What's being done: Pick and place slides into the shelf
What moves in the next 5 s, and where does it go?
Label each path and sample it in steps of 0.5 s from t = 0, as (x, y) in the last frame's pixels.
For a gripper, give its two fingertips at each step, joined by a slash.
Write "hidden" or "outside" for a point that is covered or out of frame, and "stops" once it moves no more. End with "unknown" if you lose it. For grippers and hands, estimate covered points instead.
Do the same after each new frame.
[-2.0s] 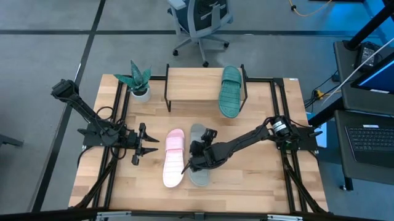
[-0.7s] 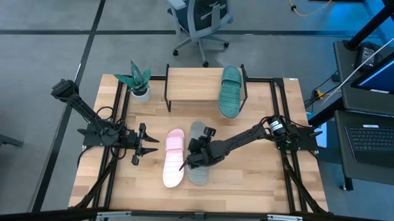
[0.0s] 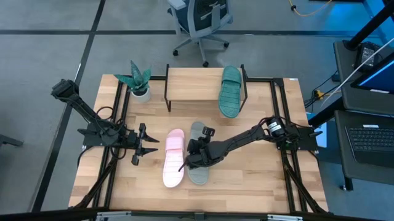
grey slide sandal: (198, 153) (198, 150) (199, 155) (199, 150) (202, 140) (208, 126) (207, 114) (207, 104) (208, 94) (208, 85) (208, 86)
robot's right gripper: (199, 138)/(199, 138) (199, 135)/(199, 135) (199, 138)/(199, 138) (203, 135)/(203, 135) (205, 122)/(205, 122) (207, 108)/(207, 108) (207, 96)/(207, 96) (206, 82)/(206, 82) (208, 72)/(208, 72) stops

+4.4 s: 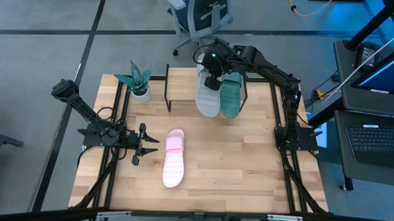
robot's right gripper: (209, 68)/(209, 68) (209, 69)/(209, 69) (209, 73)/(209, 73) (208, 71)/(208, 71) (209, 71)/(209, 71) (209, 71)/(209, 71) (209, 71)/(209, 71) (209, 73)/(209, 73) (208, 74)/(209, 71) (207, 76)/(209, 70) (206, 78)/(208, 71)

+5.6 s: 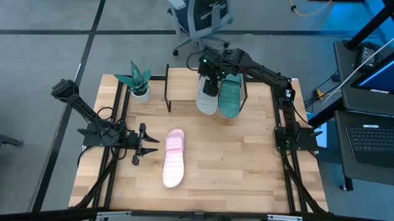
robot's left gripper: (160, 143)/(158, 149) (160, 143)/(158, 149) (159, 145)/(158, 152) (159, 146)/(157, 153) (162, 142)/(161, 150) (170, 129)/(170, 136) (173, 138)/(173, 145) (170, 147)/(170, 154) (171, 150)/(171, 157) (173, 151)/(173, 158) (175, 149)/(175, 155)
robot's right gripper: (206, 84)/(209, 76) (199, 105)/(199, 96) (193, 133)/(193, 123) (196, 151)/(196, 141) (223, 146)/(224, 136) (229, 144)/(231, 135) (233, 139)/(235, 130) (237, 137)/(238, 128) stops

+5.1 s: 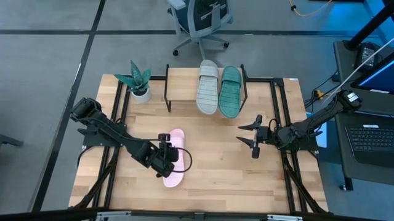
robot's left gripper: (175, 150)/(175, 156) (175, 148)/(175, 157) (175, 147)/(175, 158) (175, 141)/(177, 152) (175, 139)/(176, 150) (175, 139)/(176, 150) (175, 136)/(177, 147) (175, 135)/(176, 145) (174, 135)/(176, 145) (175, 138)/(176, 145) (176, 143)/(176, 144)

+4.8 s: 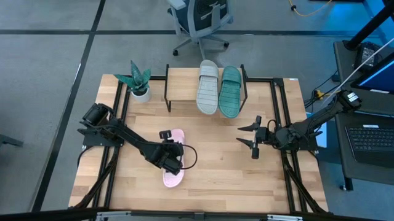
pink slide sandal: (174, 158) (174, 158) (171, 157) (169, 157) (168, 150) (170, 140) (172, 123) (174, 106) (179, 93) (181, 85) (182, 82)
robot's left gripper: (176, 141)/(177, 144) (176, 143)/(176, 143) (177, 143)/(177, 143) (175, 141)/(175, 141) (173, 133)/(173, 133) (176, 125)/(176, 126) (173, 104)/(173, 104) (175, 91)/(175, 91) (178, 78)/(178, 78) (181, 67)/(181, 67) (183, 68)/(183, 68)

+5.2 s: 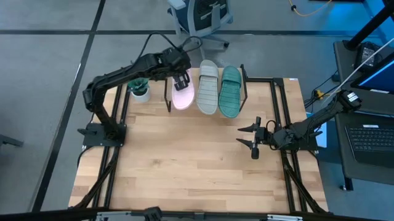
pink slide sandal: (183, 82) (183, 81) (184, 82) (183, 82) (183, 83) (183, 84) (182, 86) (182, 88) stops
robot's left gripper: (182, 68)/(182, 68) (183, 69)/(183, 69) (184, 71)/(184, 71) (184, 72)/(184, 72) (183, 73)/(183, 73) (182, 72)/(183, 76) (180, 73)/(181, 78) (183, 75)/(183, 80) (181, 74)/(182, 80) (182, 76)/(182, 82) (184, 82)/(184, 88)

